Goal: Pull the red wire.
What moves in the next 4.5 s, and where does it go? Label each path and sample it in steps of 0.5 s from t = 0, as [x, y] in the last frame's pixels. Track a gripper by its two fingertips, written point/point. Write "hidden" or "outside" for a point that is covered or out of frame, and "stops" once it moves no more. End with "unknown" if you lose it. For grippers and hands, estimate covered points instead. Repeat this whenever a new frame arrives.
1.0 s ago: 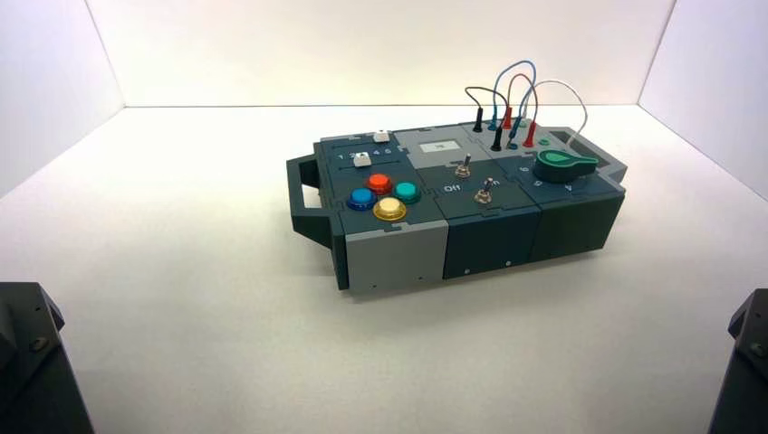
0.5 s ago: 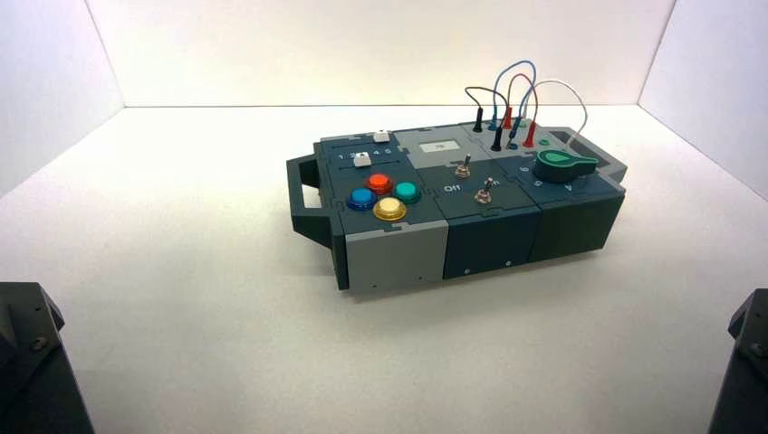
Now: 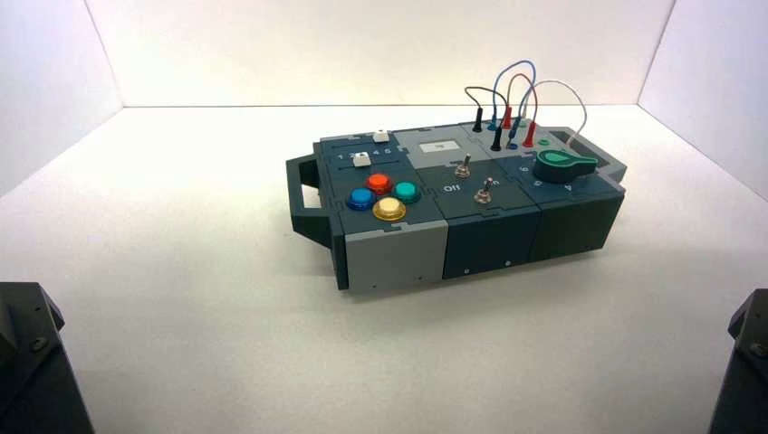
robot's right gripper: outside [610, 17]/[676, 32] [569, 52]/[622, 61] [532, 93]/[585, 100] [529, 105]/[581, 112] [518, 106]/[568, 112] [514, 116]/[563, 122] [533, 122]/[543, 123] [533, 118]/[542, 119] [532, 103]/[541, 104]

